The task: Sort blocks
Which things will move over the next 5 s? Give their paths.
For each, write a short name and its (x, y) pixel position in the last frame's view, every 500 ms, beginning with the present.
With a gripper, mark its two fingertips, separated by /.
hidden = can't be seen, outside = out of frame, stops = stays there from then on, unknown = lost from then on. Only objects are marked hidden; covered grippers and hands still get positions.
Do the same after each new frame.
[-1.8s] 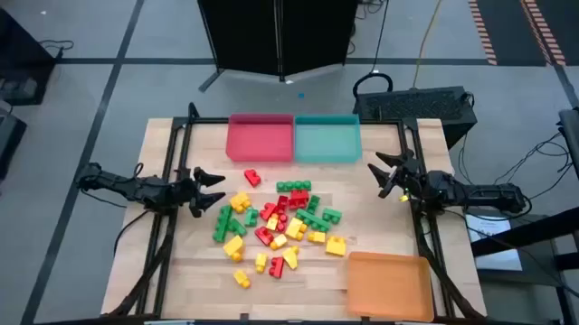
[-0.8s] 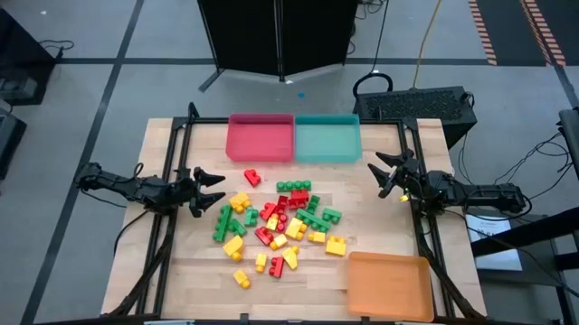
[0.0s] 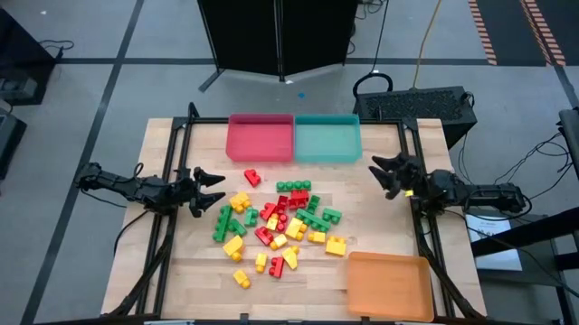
small green block: (332, 216) (332, 216) hidden hidden (332, 216) hidden hidden (329, 144) (325, 148) stops
robot's left gripper: (225, 180)/(225, 194) (217, 167)/(212, 179) (204, 155)/(193, 165) (204, 155)/(192, 165) (203, 154)/(193, 163) (204, 154)/(193, 163) (203, 152)/(193, 160) (204, 148)/(199, 154) (203, 148)/(201, 152) (204, 149)/(203, 153) (207, 151)/(206, 157)
robot's right gripper: (370, 166)/(372, 157) (380, 141)/(383, 130) (332, 208)/(336, 194) (332, 220)/(335, 204) (332, 220)/(334, 205) (330, 214)/(331, 205) (325, 203)/(328, 195) (326, 142)/(332, 138) (324, 132)/(337, 123) (310, 194)/(314, 181) (321, 249)/(325, 231)

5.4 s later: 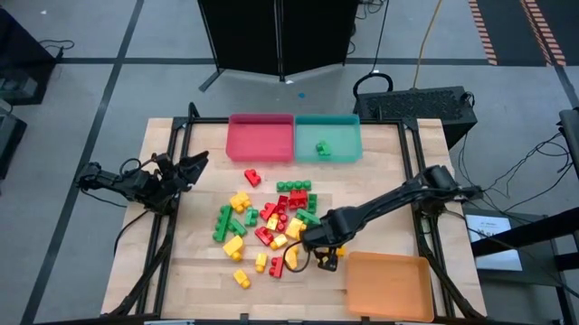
large yellow block: (336, 246) (341, 244) (345, 244) hidden hidden hidden hidden (382, 274) stops
robot's left gripper: (209, 153)/(208, 160) (209, 153)/(208, 160) (209, 153)/(208, 160) (209, 153)/(208, 160) (209, 153)/(208, 160) (209, 153)/(208, 160) (209, 154)/(209, 161) (210, 154)/(209, 161) (213, 158)/(213, 167) (223, 175)/(224, 185) (221, 172)/(224, 182)
robot's right gripper: (325, 257)/(330, 237) (334, 252)/(339, 234) (334, 243)/(337, 237) (321, 230)/(324, 223) (361, 262)/(366, 255) (362, 279)/(368, 270) (342, 264)/(353, 250) (312, 214)/(318, 198) (315, 222)/(321, 207) (314, 224)/(320, 209) (312, 223)/(315, 215)

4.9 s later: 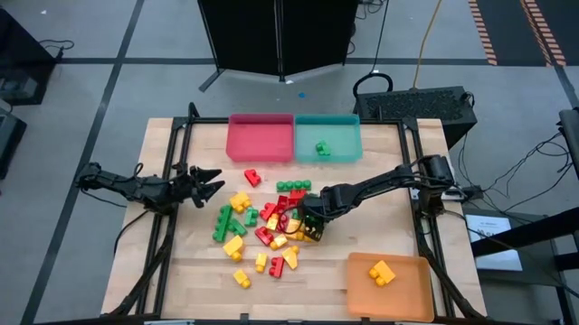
long green block: (309, 218) hidden (311, 179) (315, 142) (314, 136) (308, 142) stops
small green block: (312, 202) (314, 196) hidden (313, 196) (313, 196) (313, 196) hidden hidden (332, 198) hidden hidden
long green block: (294, 186) (295, 169) stops
red block: (299, 194) (300, 181) (300, 181) (300, 181) (300, 181) (300, 181) (300, 181) (300, 181) (300, 181) hidden hidden
red block: (298, 203) (299, 190) (299, 190) (299, 190) (299, 190) (299, 190) (299, 190) (299, 190) hidden hidden hidden
robot's left gripper: (221, 172)/(224, 182) (221, 172)/(224, 182) (220, 170)/(223, 179) (217, 165)/(221, 174) (219, 167)/(221, 176) (210, 164)/(200, 177) (215, 170)/(213, 188) (221, 179)/(221, 196) stops
robot's right gripper: (311, 224)/(316, 214) (314, 218)/(317, 212) (308, 185)/(313, 179) (318, 142)/(324, 138) (317, 138)/(328, 134) (301, 162)/(308, 152) (314, 202)/(313, 187) (315, 207)/(310, 192) (319, 207)/(316, 197) (319, 200)/(319, 199) (308, 179)/(308, 176)

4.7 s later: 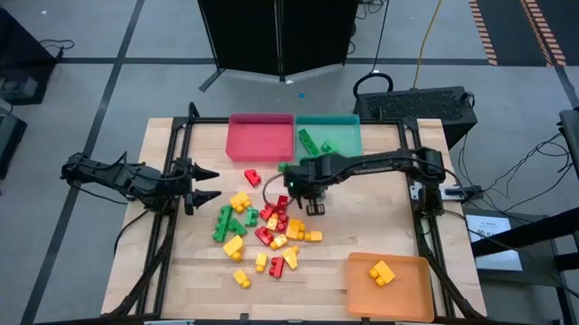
small green block: hidden (314, 197) (314, 197) hidden hidden (318, 144) hidden hidden (320, 152) stops
robot's right gripper: (306, 190)/(306, 190) (318, 192)/(316, 182) (320, 205)/(314, 191) (315, 204)/(313, 198) (309, 188)/(309, 181) (318, 134)/(322, 129) (308, 144)/(319, 132) (289, 189)/(287, 173) (291, 204)/(289, 189) (290, 193)/(290, 192) (267, 132)/(267, 132)

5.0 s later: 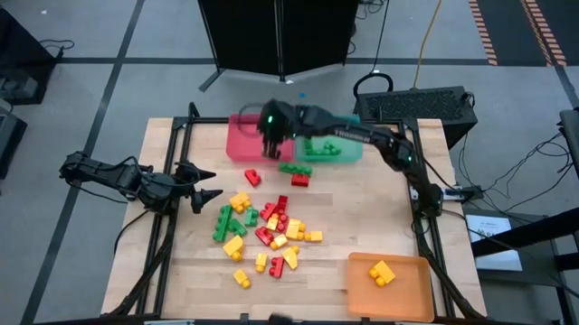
red block: hidden (271, 137) hidden hidden (263, 149) stops
robot's right gripper: (267, 132)/(267, 132) (272, 129)/(273, 127) (256, 151)/(259, 143) (238, 173)/(245, 158) (242, 184)/(251, 170) (247, 182)/(251, 177) (248, 180)/(248, 179) (245, 192)/(253, 179) (248, 183)/(256, 171) (251, 185)/(259, 174) (254, 183)/(259, 177)

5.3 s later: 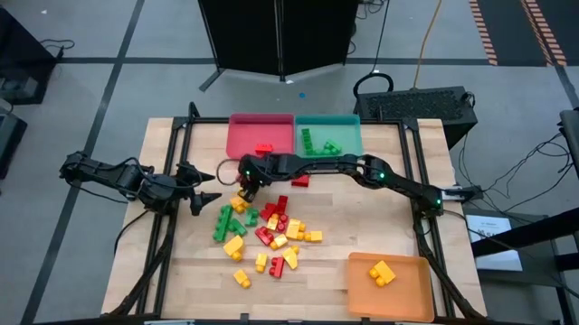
red block: hidden (256, 143) (264, 137) hidden (283, 137) stops
red block: (281, 204) (281, 204) (281, 204) (281, 204) (281, 204) (281, 204) hidden (271, 194) hidden hidden (269, 138)
robot's right gripper: (245, 182)/(249, 175) (254, 143)/(259, 138) (261, 145)/(274, 134) (262, 185)/(264, 169) (284, 213)/(274, 199) (286, 209)/(277, 196) (277, 205)/(274, 199) (277, 202)/(276, 199) (269, 162)/(269, 159) (272, 137)/(275, 130) (274, 160)/(279, 145)

